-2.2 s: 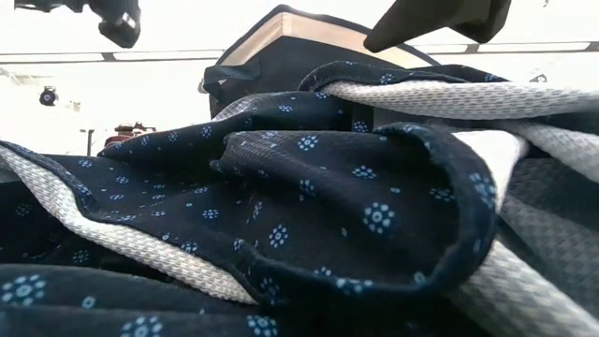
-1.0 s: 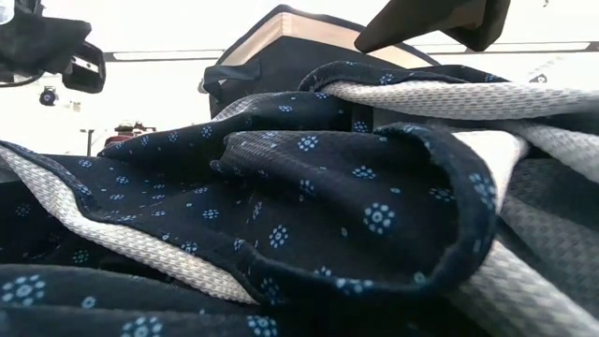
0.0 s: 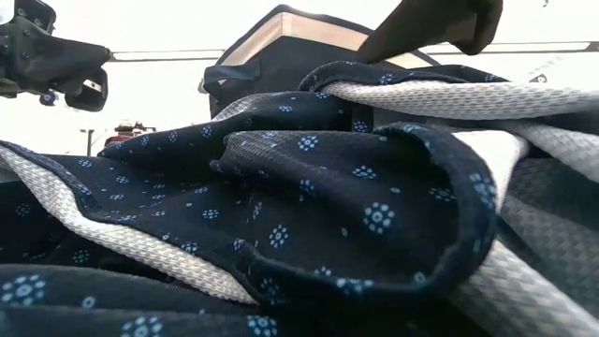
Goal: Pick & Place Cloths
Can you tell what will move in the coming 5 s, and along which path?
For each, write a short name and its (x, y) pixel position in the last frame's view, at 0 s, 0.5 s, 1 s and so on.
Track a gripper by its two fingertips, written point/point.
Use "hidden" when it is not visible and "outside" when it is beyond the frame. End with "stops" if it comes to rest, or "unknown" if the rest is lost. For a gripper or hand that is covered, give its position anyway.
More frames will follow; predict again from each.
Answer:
navy floral-patterned cloth: (299, 211) (299, 211) (299, 211) (299, 211) (299, 211) (299, 211) (304, 212) (302, 194) (284, 174) (243, 130) (269, 76)
right gripper: (359, 61)/(341, 0) (369, 78)/(335, 29) (365, 79)/(335, 36) (365, 61)/(344, 2) (336, 47)/(323, 0) (329, 80)/(314, 0) (218, 185)/(268, 140) (246, 163)/(268, 146) (239, 103)/(253, 94) outside outside

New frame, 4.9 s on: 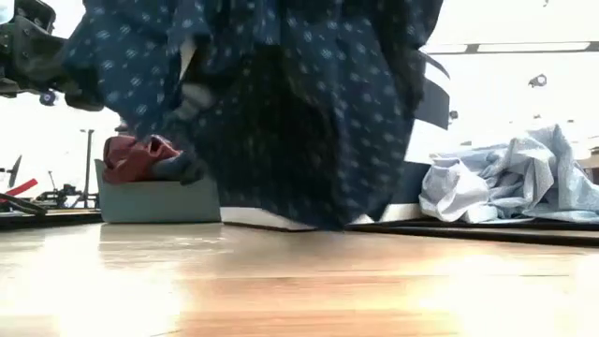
navy floral-patterned cloth: (262, 89) (298, 23) (353, 7) hidden hidden hidden hidden hidden hidden hidden hidden
right gripper: outside outside outside outside outside outside outside (444, 84)/(469, 84) (465, 139)/(504, 139) (482, 187)/(528, 187) (483, 207)/(511, 207)

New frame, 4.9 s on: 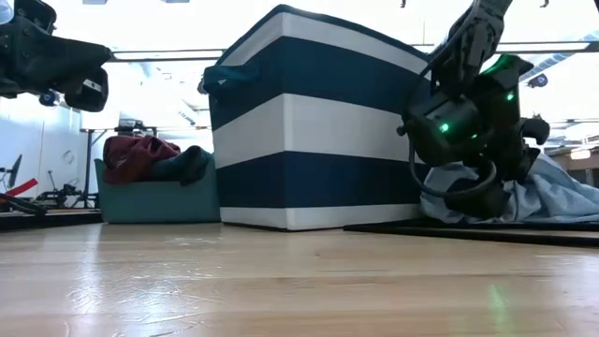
light blue cloth: (513, 189) (512, 191) (511, 182) (485, 151) (451, 108) (398, 37) (394, 23) (354, 17) (328, 22) hidden hidden
right gripper: (482, 206)/(515, 206) (485, 210)/(494, 210) (473, 189)/(480, 189) (434, 92)/(441, 92) outside outside outside outside outside (299, 33)/(299, 0) outside

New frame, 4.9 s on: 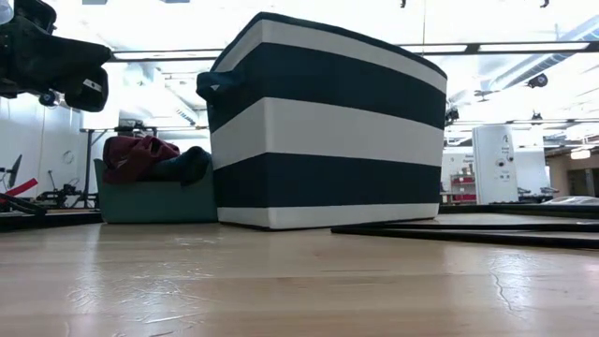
right gripper: outside outside (359, 2)/(358, 0) (415, 33)/(414, 28) (438, 45)/(437, 41) (450, 52)/(450, 48) (462, 59)/(462, 55) (469, 79)/(469, 75) (474, 86)/(474, 82) stops

